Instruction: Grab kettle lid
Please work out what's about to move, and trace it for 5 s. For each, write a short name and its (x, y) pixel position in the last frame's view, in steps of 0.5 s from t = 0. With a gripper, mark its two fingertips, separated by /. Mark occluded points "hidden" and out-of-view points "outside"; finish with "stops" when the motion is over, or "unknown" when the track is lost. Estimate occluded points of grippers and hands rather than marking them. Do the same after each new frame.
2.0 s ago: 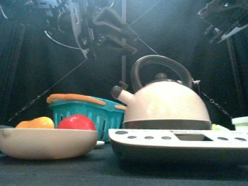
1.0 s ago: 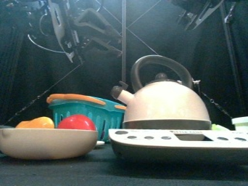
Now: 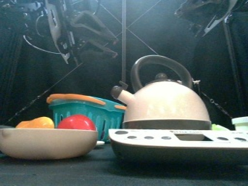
left gripper: (117, 41)/(116, 56) (116, 42)/(115, 57) (115, 43)/(115, 58) (114, 46)/(114, 60) (113, 47)/(112, 61) (113, 48)/(112, 61) (113, 48)/(112, 62) (112, 49)/(112, 62) (112, 49)/(111, 63) stops
right gripper: (176, 14)/(180, 16) (170, 22)/(175, 25) (165, 31)/(170, 33) (165, 35)/(169, 37) (162, 35)/(166, 36) (162, 19)/(167, 21) (163, 6)/(167, 9) (161, 2)/(166, 2) (160, 0)/(164, 0) (159, 0)/(163, 0) outside

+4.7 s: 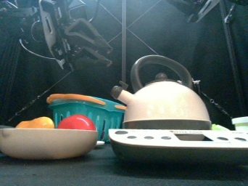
left gripper: (111, 50)/(111, 64) (111, 51)/(111, 64) (111, 51)/(111, 64) (111, 51)/(111, 64) (110, 52)/(110, 65) (109, 54)/(109, 67) (108, 55)/(108, 68) (108, 56)/(108, 69) (107, 57)/(107, 70) (107, 57)/(107, 70) (110, 58)/(109, 71)
right gripper: (159, 0)/(163, 0) outside outside (163, 0)/(165, 0) (158, 0)/(157, 4) (153, 4)/(149, 24) (154, 23)/(153, 40) (157, 47)/(160, 54) (158, 48)/(163, 51) (159, 42)/(163, 44) (158, 46)/(163, 48)

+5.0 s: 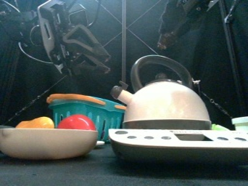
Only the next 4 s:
left gripper: (110, 58)/(109, 71) (116, 55)/(115, 68) (121, 53)/(120, 66) (126, 57)/(124, 70) (128, 58)/(126, 71) (131, 60)/(128, 73) (133, 62)/(131, 75) stops
right gripper: (158, 46)/(163, 48) (164, 44)/(172, 49) (160, 55)/(173, 62) (159, 63)/(170, 68) (157, 65)/(170, 69) (158, 71)/(171, 74) (158, 76)/(172, 77) (158, 78)/(172, 78) (157, 79)/(171, 79)

